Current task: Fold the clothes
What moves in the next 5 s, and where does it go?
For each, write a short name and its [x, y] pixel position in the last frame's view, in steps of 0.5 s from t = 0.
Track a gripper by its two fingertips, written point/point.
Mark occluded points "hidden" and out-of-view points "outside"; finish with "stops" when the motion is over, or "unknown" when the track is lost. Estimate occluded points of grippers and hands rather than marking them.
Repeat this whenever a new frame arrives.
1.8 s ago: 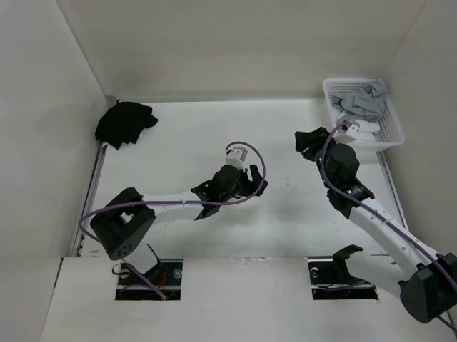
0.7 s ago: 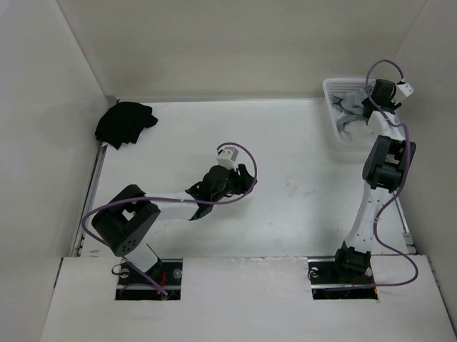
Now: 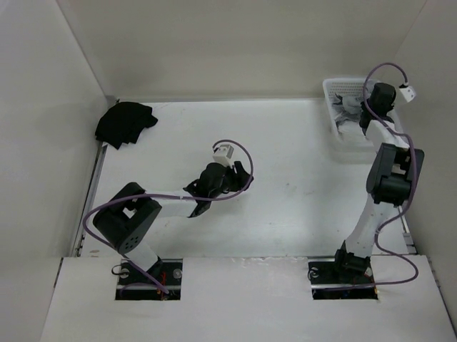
grey tank top: [359, 106] [297, 148] [250, 185] [238, 207] [238, 206] [238, 205] [234, 201] [224, 186] [221, 178] stops
robot's left gripper: [242, 176]/[253, 177] [219, 160]/[229, 158] [188, 160]/[199, 155] [206, 191]/[211, 190] [224, 190]/[234, 191] [229, 183]/[239, 183] [239, 182]/[241, 182] [187, 154]/[189, 153] [174, 175]/[176, 173] [191, 117]/[194, 115] [188, 174]/[195, 170]
robot's right gripper: [373, 101]/[373, 101] [347, 58]/[347, 58] [265, 141]/[272, 145] [264, 182]/[266, 182] [270, 204]/[277, 205] [268, 208]/[278, 210] [274, 210]/[274, 211] [272, 140]/[272, 140] [262, 143]/[266, 144] [275, 180]/[284, 183] [278, 186]/[278, 186]

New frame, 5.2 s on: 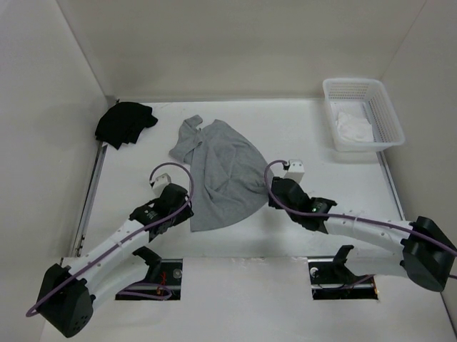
grey tank top: [222, 175] [222, 175] [225, 172] [222, 173] [221, 174] [221, 174] [224, 160] [228, 166] [228, 140] [226, 90] [230, 112]
robot's left gripper: [181, 215]/[190, 210] [188, 231]/[197, 227] [187, 213]/[189, 212] [165, 204]/[167, 203] [160, 199]/[161, 198] [163, 197]/[164, 195] [166, 155]/[167, 154] [70, 91]/[71, 90] [144, 82]/[146, 81] [123, 19]/[124, 17] [144, 84]/[146, 82]
robot's right gripper: [270, 193]/[278, 193] [280, 193]/[289, 194] [284, 193]/[293, 196] [280, 202]/[287, 205] [275, 206]/[282, 208] [276, 210]/[276, 210] [291, 149]/[291, 149] [396, 64]/[396, 64] [302, 50]/[302, 50] outside [316, 88]/[316, 88]

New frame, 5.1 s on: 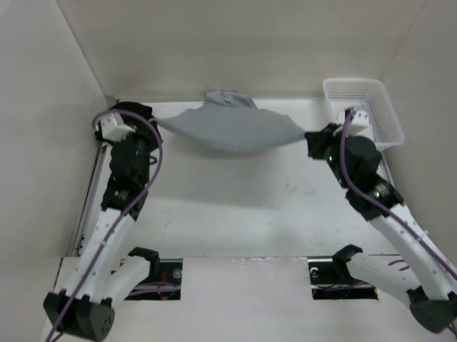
grey tank top: [231, 125] [226, 160] [223, 183] [223, 164] [226, 152] [226, 152] [226, 152] [226, 152] [225, 160] [223, 183] [228, 206]
robot's left gripper: [151, 121]/[153, 120] [154, 181]/[155, 180] [161, 181]/[162, 180] [162, 127]/[163, 126] [165, 159]/[170, 153] [171, 190]/[177, 182] [171, 184]/[174, 180] [171, 185]/[172, 183] [170, 172]/[171, 171] [127, 157]/[128, 156] [166, 166]/[167, 165]
robot's right gripper: [308, 131]/[308, 131] [297, 200]/[297, 200] [290, 189]/[290, 189] [283, 112]/[283, 112] [284, 139]/[285, 139] [283, 170]/[289, 172] [283, 179]/[290, 183] [282, 181]/[286, 183] [283, 175]/[283, 175] [327, 164]/[327, 164] [290, 154]/[290, 154]

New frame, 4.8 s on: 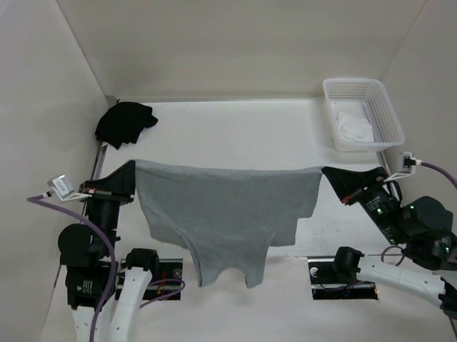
grey tank top: [226, 213] [230, 198] [232, 167] [234, 176] [235, 179] [236, 180] [235, 180] [224, 181] [213, 182] stops
robot's left gripper: [131, 160]/[132, 159] [170, 166]/[171, 165] [174, 135]/[175, 134] [171, 163]/[172, 161] [162, 189]/[165, 184] [189, 183]/[194, 179] [200, 182]/[205, 179] [191, 175]/[196, 171] [168, 179]/[172, 174] [193, 178]/[199, 173] [198, 174]/[203, 169]
robot's right gripper: [323, 165]/[323, 165] [286, 155]/[286, 155] [288, 127]/[288, 127] [297, 161]/[297, 161] [295, 183]/[301, 188] [288, 177]/[291, 180] [294, 172]/[294, 172] [239, 154]/[239, 154] [192, 180]/[196, 179] [231, 181]/[231, 181] [244, 186]/[244, 186]

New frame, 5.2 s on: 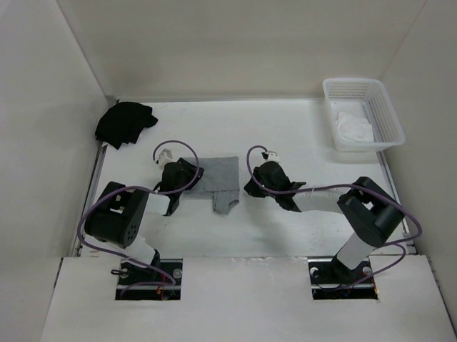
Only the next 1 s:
robot's left gripper: [197, 174]/[202, 169] [191, 162]/[200, 156] [156, 183]/[170, 173]
robot's right gripper: [245, 187]/[245, 187] [245, 179]/[252, 180] [249, 180]/[259, 180]

